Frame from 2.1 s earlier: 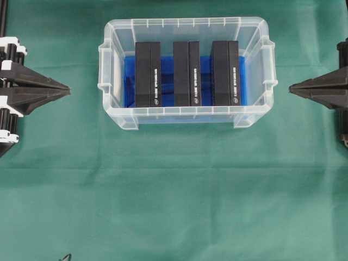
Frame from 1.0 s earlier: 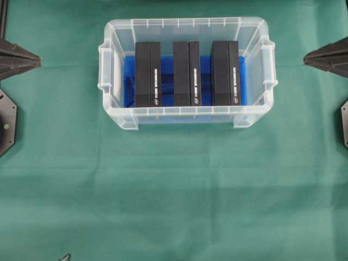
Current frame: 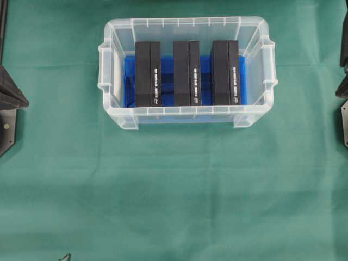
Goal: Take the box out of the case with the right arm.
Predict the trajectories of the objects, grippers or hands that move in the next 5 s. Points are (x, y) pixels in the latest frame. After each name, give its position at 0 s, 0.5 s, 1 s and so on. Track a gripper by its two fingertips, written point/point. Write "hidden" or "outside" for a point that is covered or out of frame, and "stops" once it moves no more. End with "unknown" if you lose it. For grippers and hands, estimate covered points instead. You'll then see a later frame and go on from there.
robot's left gripper: (23, 109)/(22, 113) (22, 109)/(21, 113) (22, 109)/(21, 113) (22, 109)/(22, 113) (22, 109)/(21, 113) (21, 109)/(21, 113) (21, 109)/(20, 113) (22, 109)/(21, 113) (25, 110)/(24, 114) (21, 109)/(20, 113) (12, 109)/(12, 113)
robot's right gripper: outside outside outside outside outside (343, 57)/outside (330, 53)/outside (330, 52)/outside (311, 53)/outside (232, 60)/(275, 58) (180, 61)/(223, 60)

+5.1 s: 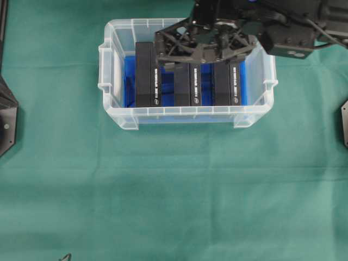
robot's right gripper: (175, 61)/(218, 60) (161, 61)/(203, 60) (165, 62)/(207, 60) (166, 60)/(208, 59) (166, 60)/(208, 59) (165, 62)/(207, 60) (165, 66)/(205, 64) (170, 72)/(208, 70) (169, 82)/(205, 81) (171, 82)/(203, 82) (175, 82)/(201, 82)

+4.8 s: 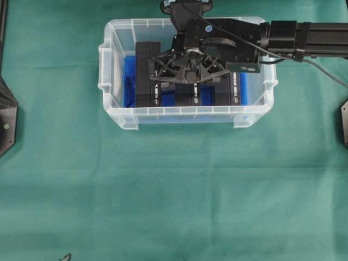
black camera box: (187, 76) (188, 73) (188, 64) (191, 53) (192, 50) (192, 49) (192, 49) (192, 48) (192, 60) (191, 80) (191, 101)
robot's right gripper: (174, 82)/(200, 83) (175, 80)/(201, 80) (175, 63)/(203, 63) (174, 42)/(207, 42) (175, 39)/(208, 40) (175, 39)/(209, 40) (175, 38)/(209, 39) (175, 38)/(209, 39) (175, 38)/(209, 39) (175, 39)/(209, 40) (174, 76)/(209, 78)

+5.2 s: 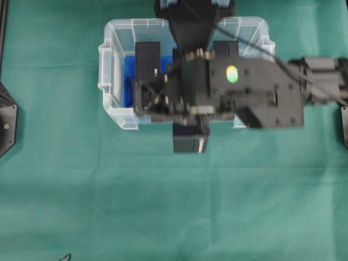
black camera box: (190, 110) (192, 132) (194, 153) (195, 171) (193, 173) (192, 176) (194, 178) stops
robot's right gripper: (174, 101)/(209, 104) (180, 154)/(216, 155) (182, 153)/(218, 155) (179, 160)/(213, 162) (178, 171)/(206, 173) (179, 175)/(206, 177) (182, 173)/(209, 176) (177, 173)/(215, 176) (177, 167)/(217, 170) (181, 159)/(224, 161) (224, 153)/(269, 154)

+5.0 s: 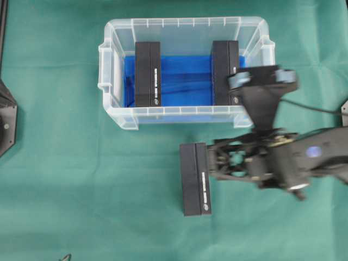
robot's right gripper: (224, 153)/(269, 154) (298, 141)/(342, 145) (300, 108)/(344, 109) (300, 54)/(343, 56) (300, 54)/(343, 55) (289, 54)/(331, 56) (215, 51)/(256, 51) (142, 57)/(183, 57) (125, 66)/(165, 64) (125, 67)/(167, 64) (122, 66)/(164, 64)

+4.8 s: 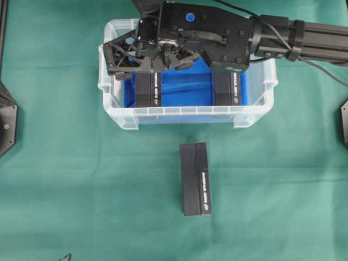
black camera box: (148, 76) (148, 76) (148, 76) (148, 76) (148, 76) (148, 76) (148, 76) (148, 76) (151, 77) (153, 75) (150, 66)
robot's right gripper: (125, 66)/(167, 64) (121, 66)/(164, 64) (121, 67)/(164, 65) (121, 67)/(164, 65) (124, 72)/(164, 69) (128, 77)/(166, 74) (128, 80)/(165, 78) (136, 80)/(163, 80) (138, 81)/(165, 80) (140, 76)/(168, 75) (134, 57)/(166, 56)

